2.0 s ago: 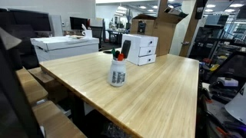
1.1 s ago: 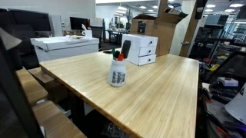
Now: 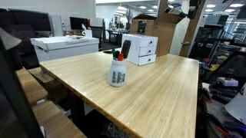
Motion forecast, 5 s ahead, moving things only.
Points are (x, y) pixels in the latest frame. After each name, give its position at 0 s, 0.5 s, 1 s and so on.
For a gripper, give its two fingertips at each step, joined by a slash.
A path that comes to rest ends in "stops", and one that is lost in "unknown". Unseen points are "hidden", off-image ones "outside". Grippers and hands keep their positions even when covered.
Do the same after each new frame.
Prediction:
gripper: (192, 19)/(190, 18) (183, 25)/(177, 25) (180, 33)/(171, 35) (178, 39)/(167, 41) (170, 42)/(159, 43) (162, 44)/(152, 45) (157, 43)/(148, 43) (160, 45)/(151, 45) (160, 45)/(151, 45) (158, 45)/(149, 46) (158, 49)/(149, 50)

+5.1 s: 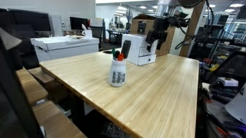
white drawer with black knob: (141, 50) (141, 50) (141, 50) (141, 50) (141, 50) (141, 50) (141, 50) (141, 50) (142, 50) (147, 51) (151, 52)
white drawer with black knob: (142, 41) (142, 41) (142, 41) (142, 41) (142, 41) (142, 41) (142, 41) (142, 41) (143, 41) (147, 42) (152, 42)
gripper: (158, 50)/(148, 50) (156, 52)/(147, 53) (153, 54)/(147, 55) (151, 54)/(149, 55) (151, 55)/(150, 55) (152, 55)/(149, 55) (153, 52)/(146, 53) (151, 53)/(146, 53) (150, 53)/(148, 53) (155, 54)/(154, 54) (162, 56)/(161, 56)

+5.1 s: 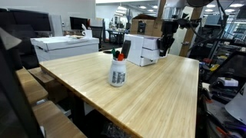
white three-drawer organizer: (141, 50) (142, 50) (142, 50) (142, 50) (141, 50) (139, 49) (138, 49) stops
white drawer with black knob: (152, 43) (154, 43) (155, 43) (155, 44) (151, 43) (146, 42) (144, 42) (144, 42) (142, 41) (140, 41) (140, 41)
gripper: (163, 56)/(161, 56) (167, 57)/(165, 57) (171, 54)/(165, 56) (171, 50)/(163, 52) (163, 49)/(159, 50) (158, 48)/(157, 48) (156, 49)/(154, 49) (156, 47)/(150, 47) (155, 46)/(146, 46) (153, 46)/(144, 46) (151, 46)/(142, 46)

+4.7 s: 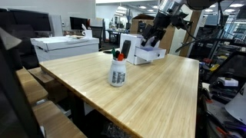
gripper: (152, 47)/(143, 46) (151, 46)/(142, 45) (150, 44)/(141, 43) (149, 44)/(140, 43) (147, 44)/(138, 42) (146, 44)/(137, 43) (146, 44)/(137, 42) (145, 43)/(136, 41) (146, 38)/(137, 37) (147, 39)/(137, 38) (143, 42)/(135, 39)

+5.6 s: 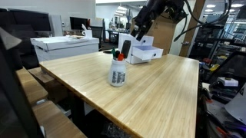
gripper: (138, 41)/(133, 37) (136, 43)/(133, 39) (133, 47)/(130, 44) (123, 50)/(117, 50) (119, 50)/(116, 49) (117, 49)/(116, 49) (122, 49)/(114, 48) (133, 46)/(121, 44) (135, 48)/(124, 46) (133, 50)/(124, 49) (126, 48)/(123, 48)

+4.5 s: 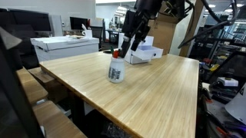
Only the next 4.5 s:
white jar with markers: (116, 70) (116, 70) (116, 70) (114, 68) (111, 66) stops
black spatula with wooden handle: (120, 59) (121, 59) (121, 57) (118, 47) (117, 33) (117, 23) (118, 20) (119, 19) (122, 20) (125, 18)
gripper: (133, 50)/(124, 49) (127, 48)/(123, 48) (125, 48)/(125, 48) (122, 35)/(122, 35) (121, 19)/(120, 19) (122, 11)/(121, 11) (123, 9)/(123, 9) (124, 11)/(124, 10) (127, 15)/(126, 14) (130, 12)/(129, 11)

